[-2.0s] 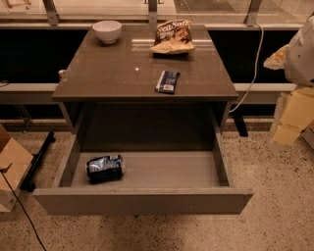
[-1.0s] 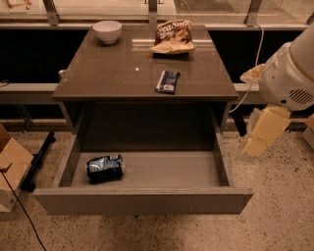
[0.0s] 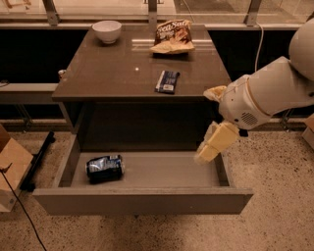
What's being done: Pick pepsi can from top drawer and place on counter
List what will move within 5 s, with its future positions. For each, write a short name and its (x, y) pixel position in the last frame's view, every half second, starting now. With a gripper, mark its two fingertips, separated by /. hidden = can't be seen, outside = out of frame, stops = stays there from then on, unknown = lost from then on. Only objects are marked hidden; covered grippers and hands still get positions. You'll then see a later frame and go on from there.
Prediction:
robot gripper: (204, 94)/(198, 162) (194, 102)/(189, 168) (182, 109)/(175, 170) (170, 115)/(162, 171) (156, 121)/(149, 174) (143, 128)/(137, 177) (130, 135)/(126, 182) (121, 141)/(117, 185) (115, 145)/(110, 184) (111, 149)/(104, 182) (107, 154)/(101, 180)

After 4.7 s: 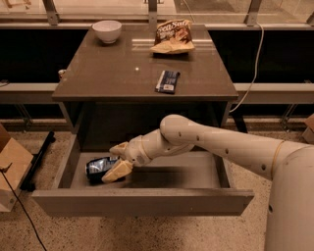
blue pepsi can: (104, 170) (100, 171) (97, 172) (98, 169) (98, 154) (95, 131) (85, 105) (82, 79) (88, 68) (100, 64) (116, 67)
robot gripper: (109, 150)/(104, 180) (105, 156)/(100, 180) (103, 159)/(98, 179) (104, 156)/(99, 177) (104, 141)/(101, 163) (101, 117)/(100, 140) (91, 90)/(91, 114) (88, 65)/(86, 87) (94, 56)/(90, 76) (106, 55)/(99, 72) (123, 60)/(114, 74)

